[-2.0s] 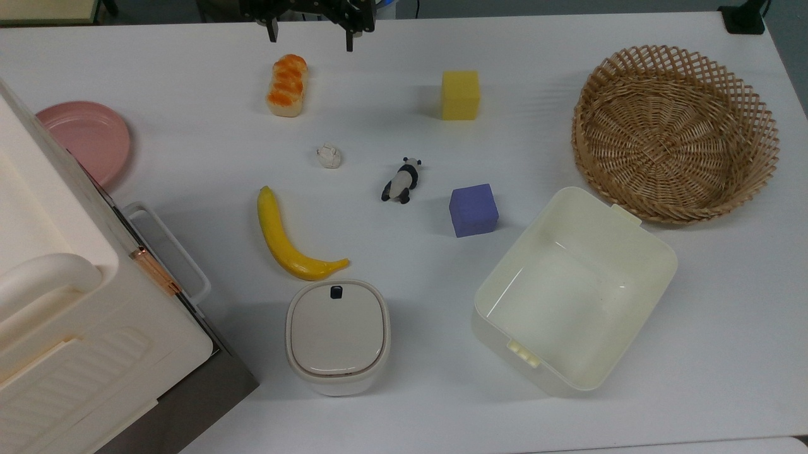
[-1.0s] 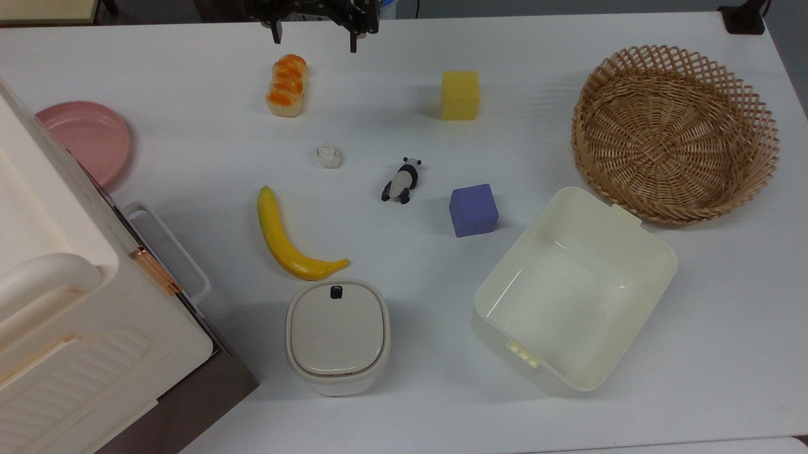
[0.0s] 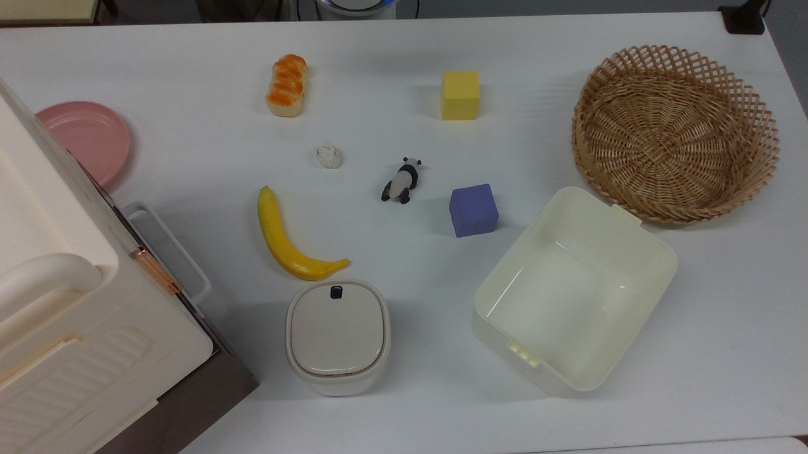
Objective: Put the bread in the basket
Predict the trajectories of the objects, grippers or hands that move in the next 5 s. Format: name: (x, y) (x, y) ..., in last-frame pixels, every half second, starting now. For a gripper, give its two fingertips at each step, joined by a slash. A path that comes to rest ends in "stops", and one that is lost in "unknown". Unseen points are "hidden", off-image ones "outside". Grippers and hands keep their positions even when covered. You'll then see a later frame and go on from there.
toasted bread roll: (288, 86) (288, 86) (288, 86) (288, 86) (288, 86) (287, 86) (284, 80) (279, 40) (282, 11) (280, 40) (305, 67)
gripper: outside outside (269, 26)/(327, 34) (264, 56)/(315, 65) (259, 70)/(308, 79) (268, 81)/(303, 86) (271, 82)/(294, 86) (266, 37)/(294, 42) outside (259, 38)/(293, 39) (270, 64)/(304, 63)

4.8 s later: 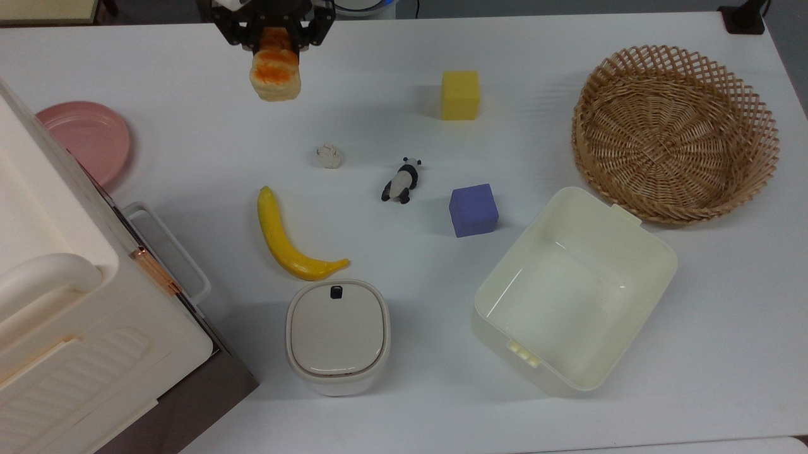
toasted bread roll: (276, 63) (334, 71) (462, 56) (574, 34) (633, 23) (634, 67) (626, 102) (617, 112) stops
gripper: (259, 57)/(293, 58) (312, 68)/(347, 65) (435, 61)/(467, 51) (554, 45)/(576, 30) (616, 35)/(633, 16) (621, 73)/(637, 52) (613, 117)/(631, 96) (612, 126)/(634, 100) (628, 111)/(653, 84) (606, 21)/outside outside

